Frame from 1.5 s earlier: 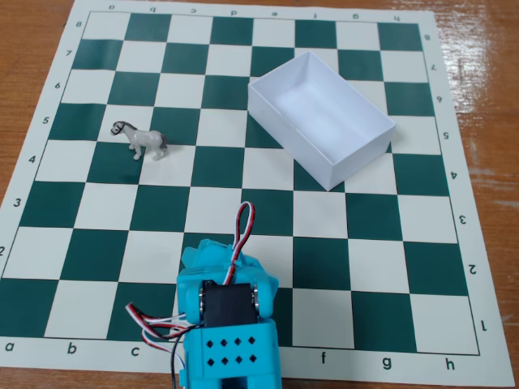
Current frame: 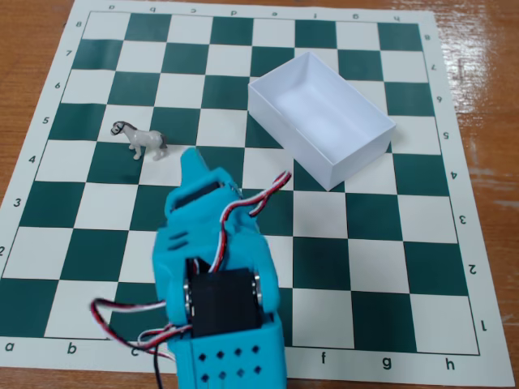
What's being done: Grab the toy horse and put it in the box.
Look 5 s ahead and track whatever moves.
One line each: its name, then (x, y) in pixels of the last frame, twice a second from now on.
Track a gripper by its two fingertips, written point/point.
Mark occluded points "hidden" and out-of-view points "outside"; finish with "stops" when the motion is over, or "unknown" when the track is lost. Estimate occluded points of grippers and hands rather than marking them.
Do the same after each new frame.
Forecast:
gray and white toy horse: (141, 139) hidden (141, 139) (141, 139) (141, 139) (133, 139) (140, 135) (146, 132) (152, 130) hidden (322, 132)
gripper: outside (221, 374)/(259, 317) (184, 250)/(228, 238) (162, 222)/(206, 223) (174, 222)/(202, 226) (181, 229)/(189, 229) (178, 233)/(212, 234) (174, 235)/(183, 236) (190, 222)/(196, 222) (259, 225)/(265, 224) (281, 239)/(296, 243)

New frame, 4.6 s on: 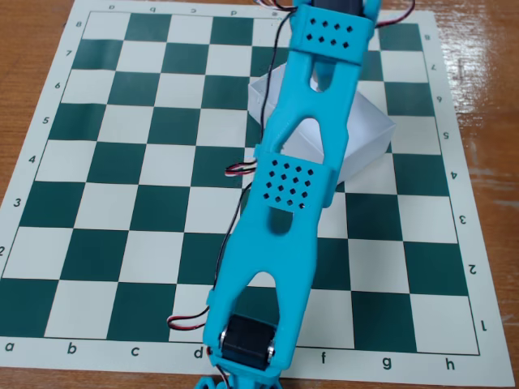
gripper: (270, 228)/(276, 228) (281, 239)/(302, 244) (215, 327)/(253, 308) outside/(253, 356) outside/(250, 354) outside/(254, 378) stops

